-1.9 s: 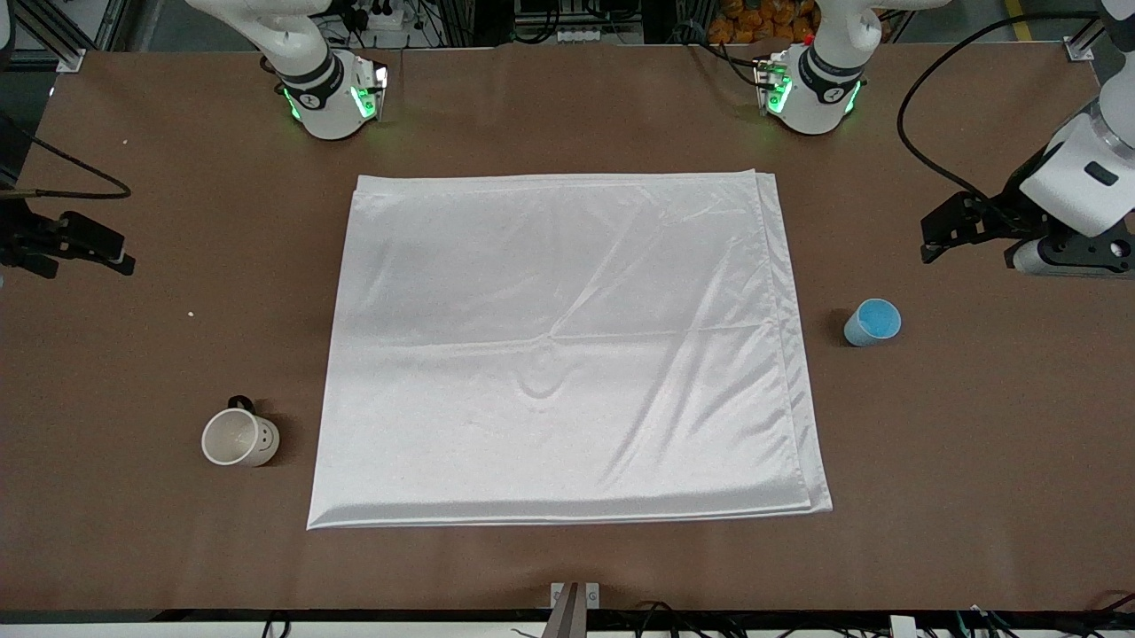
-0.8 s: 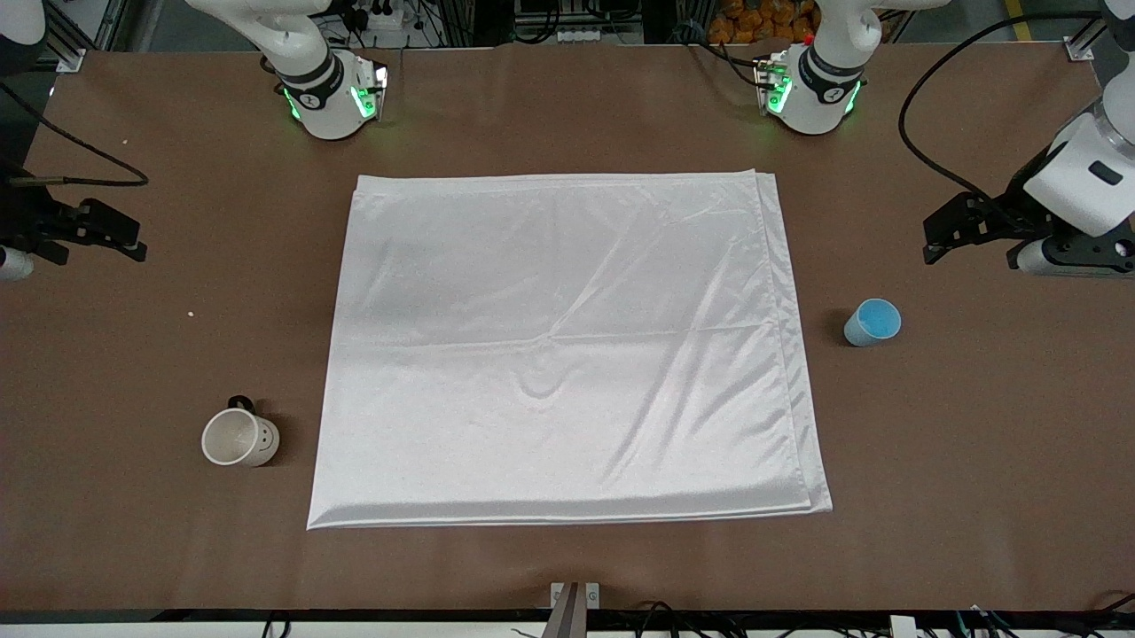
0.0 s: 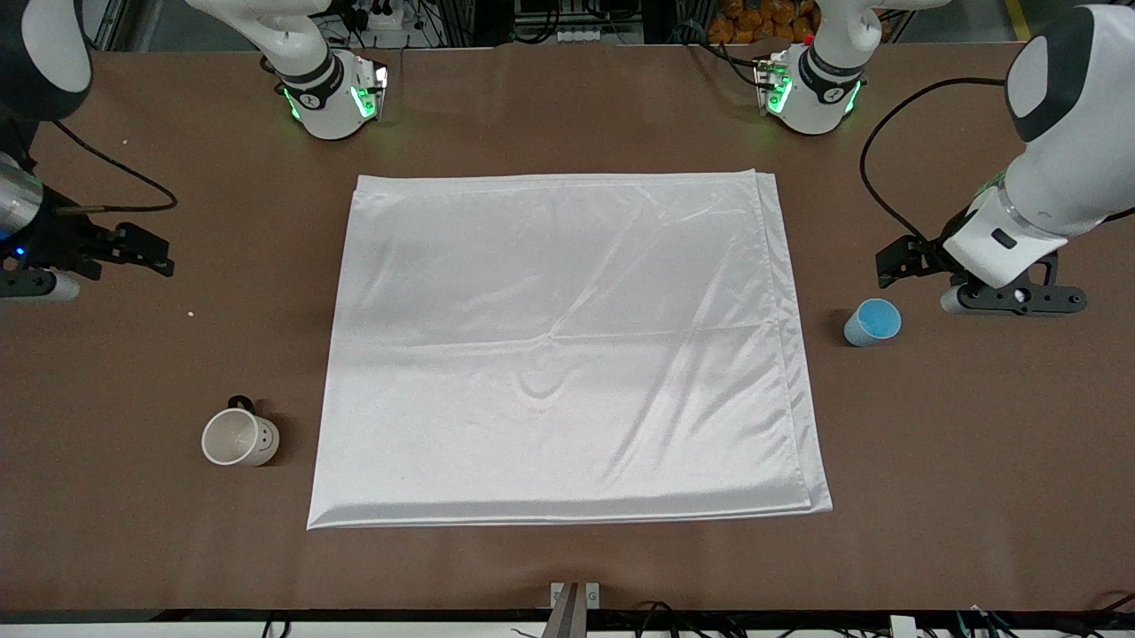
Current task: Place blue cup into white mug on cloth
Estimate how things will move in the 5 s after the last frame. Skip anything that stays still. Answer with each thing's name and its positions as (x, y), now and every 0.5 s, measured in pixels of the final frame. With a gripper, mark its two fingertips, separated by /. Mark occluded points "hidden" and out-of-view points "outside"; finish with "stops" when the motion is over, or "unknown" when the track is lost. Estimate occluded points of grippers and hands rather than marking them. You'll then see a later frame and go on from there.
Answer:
white mug: (239, 434) (239, 434) (239, 434) (239, 434) (240, 435) (259, 432) (348, 412) (436, 392) (498, 367) (560, 342) (563, 349)
blue cup: (873, 323) (873, 323) (873, 323) (873, 323) (873, 323) (872, 323) (872, 324) (871, 326) (896, 336) (920, 346) (922, 341)
robot's left gripper: (883, 283)/(949, 285) (857, 294)/(915, 295) (846, 301)/(900, 300) (840, 313)/(890, 312) (835, 327)/(883, 325) (831, 327)/(878, 324) (834, 329)/(872, 326) (850, 329)/(855, 329) (864, 340)/(866, 340) (903, 344)/(906, 344) (927, 346)/(930, 346)
robot's right gripper: (102, 273)/(169, 270) (165, 318)/(221, 317) (192, 358)/(243, 357) (212, 380)/(260, 379) (227, 398)/(264, 397) (241, 409)/(251, 409) (286, 408)/(296, 407) (437, 358)/(448, 360) (542, 306)/(552, 309) (564, 311)/(573, 314) (561, 313)/(570, 317)

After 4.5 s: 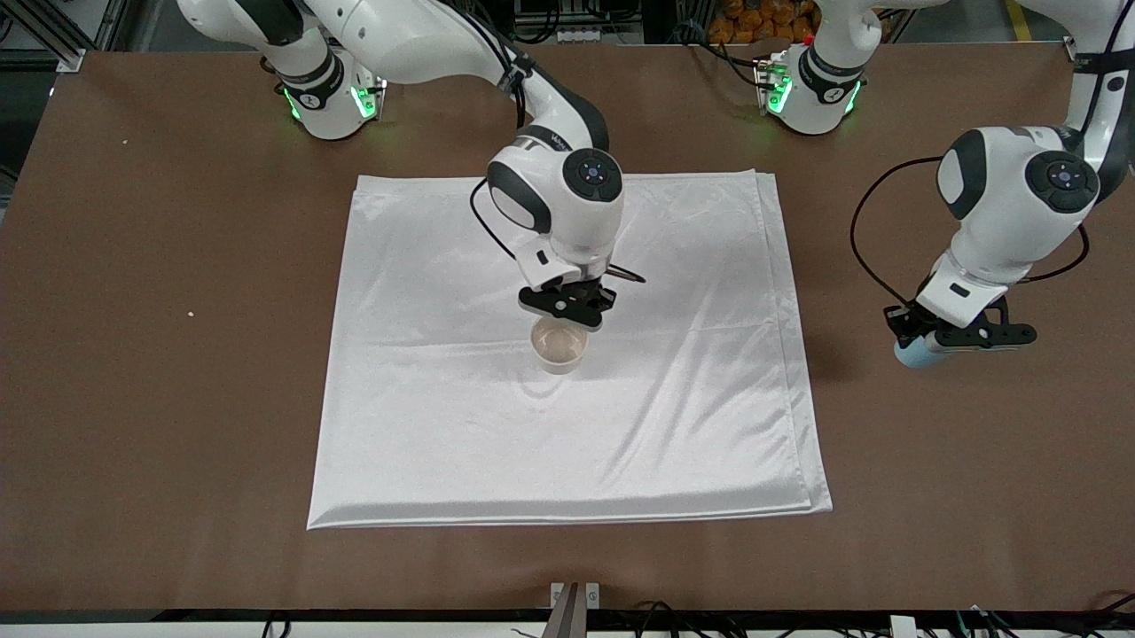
blue cup: (920, 346) (922, 341) (924, 337) (926, 333) (856, 336) (786, 338) (716, 340) (658, 337) (608, 337) (587, 349) (580, 354)
robot's left gripper: (903, 344)/(906, 344) (927, 346)/(930, 346) (906, 337)/(908, 337) (898, 328)/(901, 328) (885, 338)/(888, 338) (808, 330)/(811, 331) (697, 338)/(700, 338) (634, 342)/(637, 342) (591, 338)/(593, 337) (570, 348)/(572, 347) (562, 354)/(564, 354)
robot's right gripper: (564, 311)/(573, 314) (561, 313)/(570, 317) (562, 329)/(572, 332) (573, 334)/(582, 337) (561, 333)/(594, 344) (492, 304)/(546, 321) (309, 301)/(376, 304) (149, 297)/(225, 293) (87, 295)/(157, 292) (72, 297)/(149, 288) (70, 290)/(147, 280)

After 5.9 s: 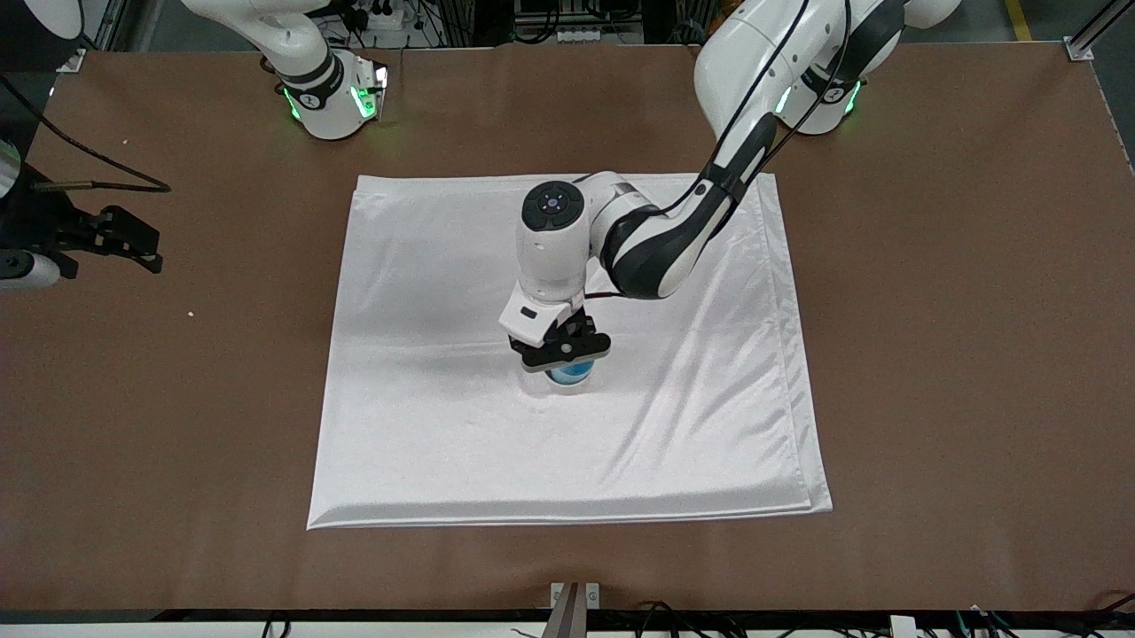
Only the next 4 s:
robot's left gripper: (546, 361)/(555, 359) (540, 356)/(589, 343) (607, 300)/(668, 287) (759, 231)/(828, 225) (852, 221)/(925, 219) (923, 222)/(1000, 220) (955, 193)/(1039, 196) (937, 203)/(1022, 211) (943, 212)/(1027, 220)

